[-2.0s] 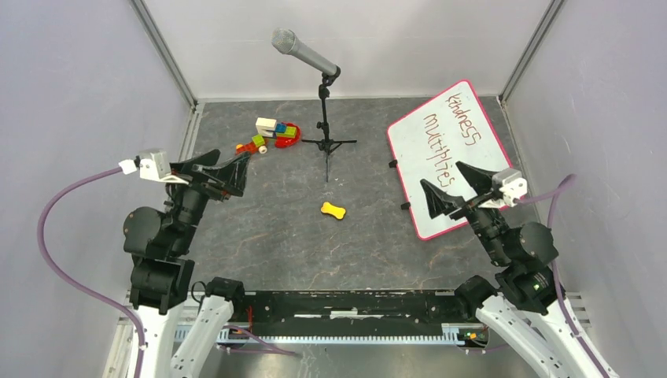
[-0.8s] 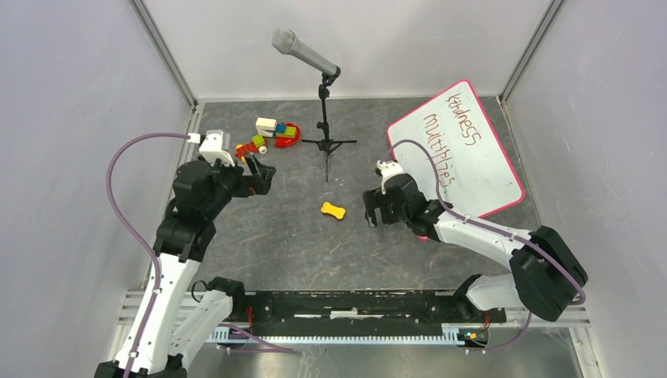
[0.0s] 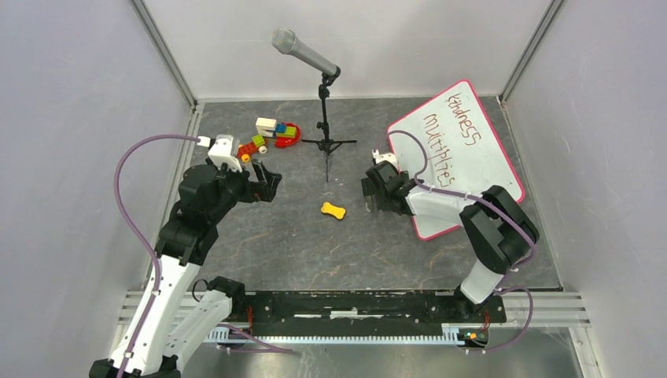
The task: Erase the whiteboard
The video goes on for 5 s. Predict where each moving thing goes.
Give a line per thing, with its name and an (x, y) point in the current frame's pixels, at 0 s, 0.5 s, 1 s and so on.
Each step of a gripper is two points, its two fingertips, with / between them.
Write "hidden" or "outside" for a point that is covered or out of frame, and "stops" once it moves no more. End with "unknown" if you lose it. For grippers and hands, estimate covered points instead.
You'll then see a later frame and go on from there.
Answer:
red-framed whiteboard: (451, 161) (457, 160) (463, 160) stops
robot's left gripper: (251, 172)/(279, 175) (252, 173)/(280, 176) (254, 173)/(282, 177) (275, 152)/(296, 146) (252, 120)/(276, 108) (253, 122)/(279, 115) (264, 132)/(289, 127) (271, 136)/(295, 131) (279, 134)/(303, 132) (316, 140)/(336, 145) (341, 143)/(358, 153)
robot's right gripper: (373, 204)/(399, 199) (384, 210)/(410, 207) (409, 224)/(437, 221) (371, 209)/(393, 192) (335, 214)/(345, 195) (327, 212)/(333, 199) (329, 214)/(334, 206) (334, 209)/(338, 203) (414, 158)/(422, 156) (443, 118)/(452, 116) (432, 130)/(453, 125)

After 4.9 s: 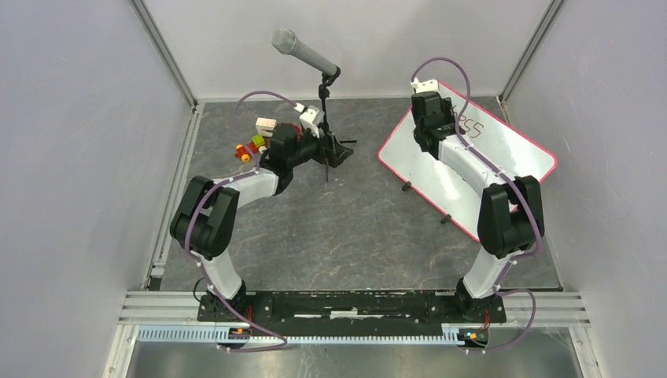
robot's left gripper: (335, 142)/(353, 151) (356, 147)/(372, 158) (368, 148)/(383, 162) (369, 148)/(383, 161) (369, 148)/(383, 161) (367, 150)/(382, 163) (366, 150)/(382, 163) (388, 155)/(403, 165) (401, 180)/(413, 185) (403, 185)/(411, 187) (405, 184)/(410, 186)
robot's right gripper: (434, 128)/(452, 124) (434, 133)/(452, 129) (439, 133)/(451, 130) (426, 141)/(433, 139) (432, 146)/(439, 144) (449, 153)/(457, 151) (422, 155)/(429, 153) (448, 158)/(463, 157) (445, 153)/(466, 151) (449, 153)/(464, 152) (451, 156)/(461, 155)

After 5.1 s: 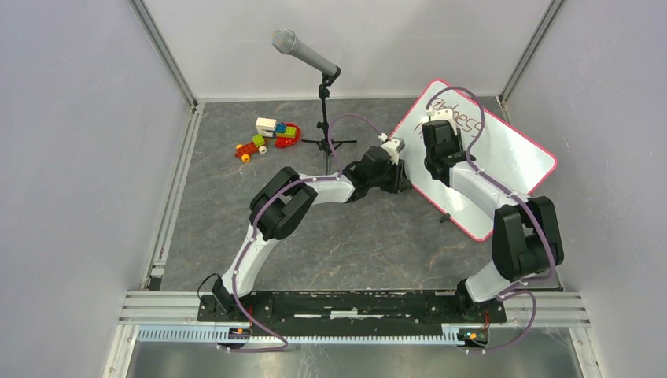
robot's right gripper: (451, 156)/(460, 155) (433, 156)/(441, 155) (448, 159)/(456, 159) (469, 163)/(477, 165) (438, 140)/(446, 141) (480, 159)/(488, 161) (461, 144)/(469, 145) (454, 137)/(462, 138) (466, 147)/(474, 148) (449, 156)/(457, 156) (490, 177)/(498, 180)

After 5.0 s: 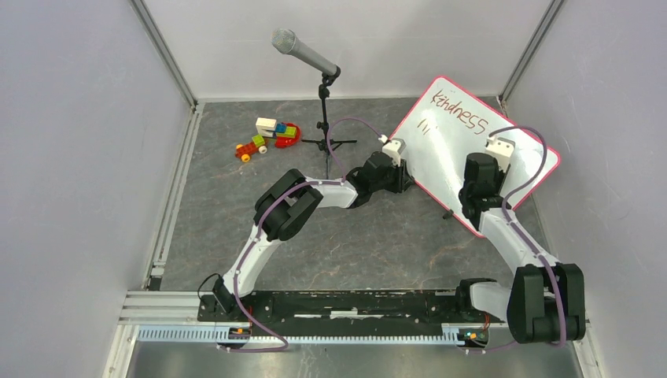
robot's right gripper: (490, 178)/(498, 181) (462, 168)/(470, 170) (440, 123)/(448, 124) (434, 118)/(442, 118) (413, 124)/(420, 124) (454, 107)/(462, 109) (416, 114)/(424, 114) (434, 106)/(442, 106) (419, 109)/(443, 108) (430, 106)/(446, 106) (429, 107)/(445, 108)

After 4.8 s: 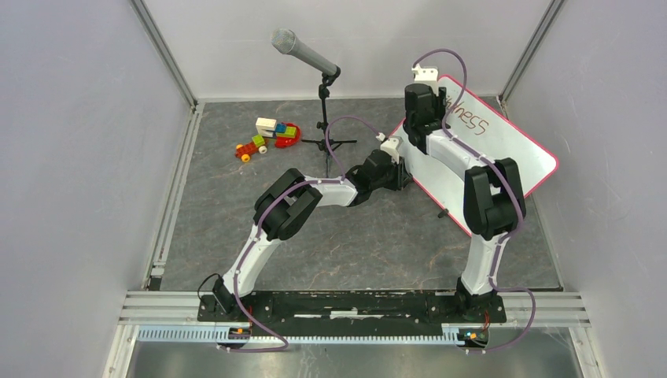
yellow bone-shaped eraser: hidden (437, 105) hidden hidden hidden hidden hidden hidden hidden (440, 132) (440, 132)
robot's left gripper: (406, 177)/(410, 178) (406, 177)/(410, 178) (406, 177)/(410, 178) (406, 177)/(410, 178) (406, 176)/(410, 177) (406, 176)/(410, 177) (403, 178)/(410, 179) (395, 183)/(412, 188) (385, 135)/(401, 143) (352, 146)/(366, 154) (345, 133)/(358, 141)
robot's right gripper: (428, 106)/(444, 107) (429, 109)/(443, 110) (430, 110)/(438, 111) (412, 120)/(420, 119) (432, 112)/(439, 112) (430, 110)/(437, 110) (432, 117)/(440, 117) (437, 118)/(446, 119) (424, 126)/(449, 125) (398, 178)/(417, 183) (401, 181)/(414, 192)

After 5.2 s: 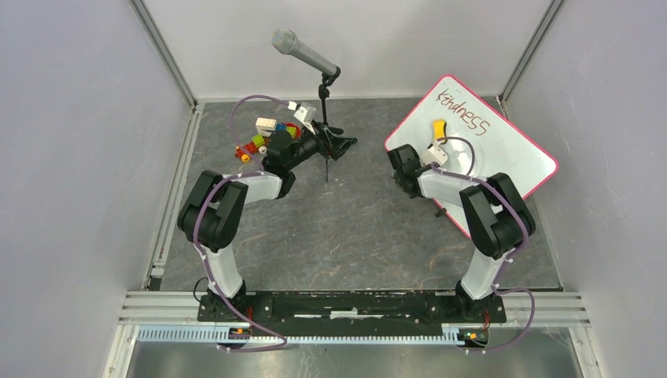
yellow bone-shaped eraser: (440, 132) (428, 136) (415, 140) (402, 145) (401, 145) (401, 145) hidden hidden hidden hidden hidden
red-framed whiteboard: (468, 156) (457, 153) (445, 150) (433, 147) stops
robot's left gripper: (344, 130)/(357, 139) (344, 132)/(357, 140) (346, 133)/(359, 142) (363, 144)/(375, 153) (356, 141)/(367, 149) (360, 143)/(370, 149) (358, 145)/(369, 149) (359, 146)/(367, 148) (367, 150)/(372, 151) stops
robot's right gripper: (401, 175)/(412, 185) (406, 178)/(407, 179) (403, 185)/(405, 186) (399, 202)/(403, 203) (394, 197)/(420, 192) (384, 121)/(413, 115) (392, 147)/(414, 136) (393, 147)/(410, 139) (400, 143)/(408, 139) (428, 130)/(437, 130) (432, 116)/(440, 116)

